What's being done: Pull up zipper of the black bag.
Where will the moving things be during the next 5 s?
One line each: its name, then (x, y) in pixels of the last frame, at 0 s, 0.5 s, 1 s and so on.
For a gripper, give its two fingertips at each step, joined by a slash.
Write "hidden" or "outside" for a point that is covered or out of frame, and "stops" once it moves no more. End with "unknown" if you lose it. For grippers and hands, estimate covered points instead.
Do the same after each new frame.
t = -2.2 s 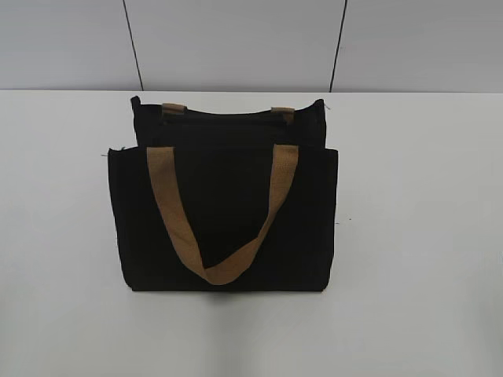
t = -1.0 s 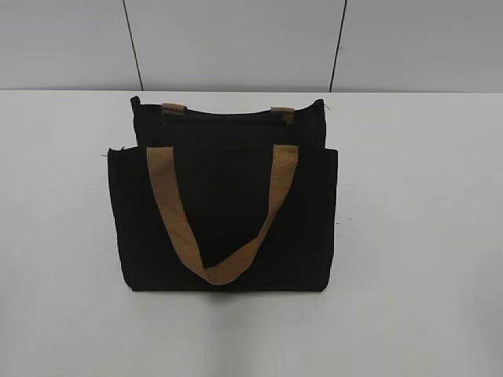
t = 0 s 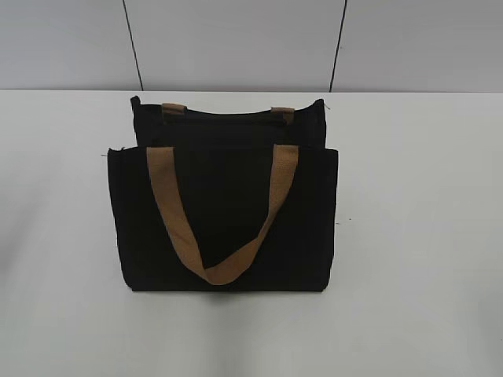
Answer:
silver zipper pull: hidden hidden hidden hidden hidden (114, 130) (104, 116) stops
robot's left gripper: outside (32, 127)/(56, 135) (85, 181)/(96, 196) (145, 199)/(152, 220) (164, 201)/(165, 202) (112, 110)/(112, 112) (91, 87)/(92, 88) (80, 78)/(81, 79) (81, 80)/(82, 81) (79, 83)/(80, 84) (81, 86)/(82, 86)
robot's right gripper: outside outside outside outside outside outside outside outside outside (308, 125)/(353, 111) (128, 139)/(159, 123)

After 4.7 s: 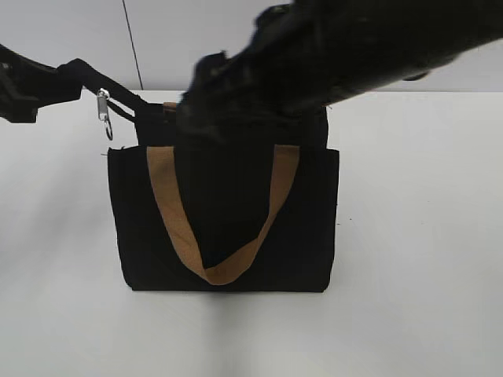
silver zipper pull: (105, 113) (105, 112) (106, 113) hidden hidden hidden hidden hidden (109, 130) (114, 126) hidden
robot's left gripper: (81, 85)/(82, 86) (82, 86)/(84, 87) (83, 87)/(84, 88) (87, 88)/(88, 89) (89, 89)/(90, 90) (89, 89)/(90, 90) (81, 144)/(82, 144) (61, 132)/(62, 132) (50, 131)/(51, 132) (65, 106)/(66, 106) (71, 82)/(73, 83)
robot's right gripper: (184, 121)/(229, 102) (116, 129)/(141, 118) (87, 141)/(113, 128) (94, 146)/(120, 136) (107, 124)/(116, 122) (110, 125)/(116, 123) (105, 133)/(105, 133) (131, 126)/(131, 126) (165, 116)/(165, 116) (115, 118)/(135, 115) (107, 146)/(128, 143)

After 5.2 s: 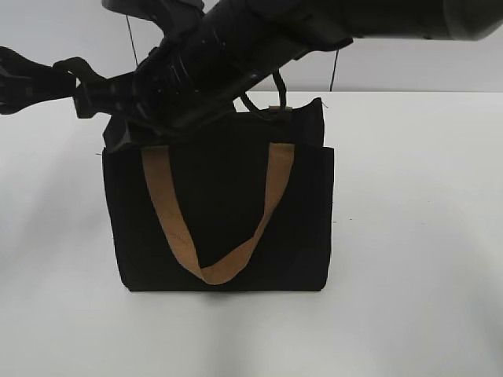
silver zipper pull: hidden hidden hidden (126, 128) (126, 129) hidden hidden hidden hidden hidden (141, 104)
robot's left gripper: (74, 83)/(75, 83) (81, 71)/(83, 71) (85, 65)/(86, 65) (74, 83)/(75, 84) (79, 85)/(80, 86) (83, 81)/(84, 81) (90, 51)/(91, 51) (91, 48)/(92, 48) (92, 50)/(93, 50) (86, 82)/(87, 83) (77, 77)/(78, 77)
robot's right gripper: (106, 145)/(121, 144) (106, 134)/(118, 134) (112, 137)/(112, 137) (106, 109)/(106, 109) (107, 140)/(127, 138) (115, 146)/(133, 144) (123, 140)/(123, 140) (111, 143)/(136, 141) (123, 141)/(123, 141) (123, 116)/(123, 116) (160, 116)/(160, 116)

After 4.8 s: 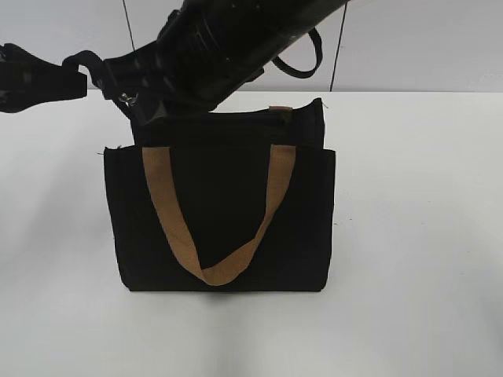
silver zipper pull: (130, 101) (156, 108) (181, 116) (234, 120) (296, 122) (288, 128) (284, 131) stops
robot's left gripper: (85, 83)/(86, 83) (71, 98)/(72, 98) (57, 101)/(58, 101) (56, 108)/(58, 108) (63, 111)/(64, 111) (42, 109)/(77, 109) (49, 81)/(86, 82) (21, 137)/(61, 139) (18, 153)/(58, 161) outside/(25, 194) outside
robot's right gripper: (143, 117)/(143, 117) (182, 107)/(182, 107) (199, 122)/(199, 122) (278, 129)/(278, 129) (343, 119)/(343, 119) (307, 152)/(336, 116) (329, 125)/(367, 82) (432, 211)/(467, 156) (473, 236)/outside outside outside

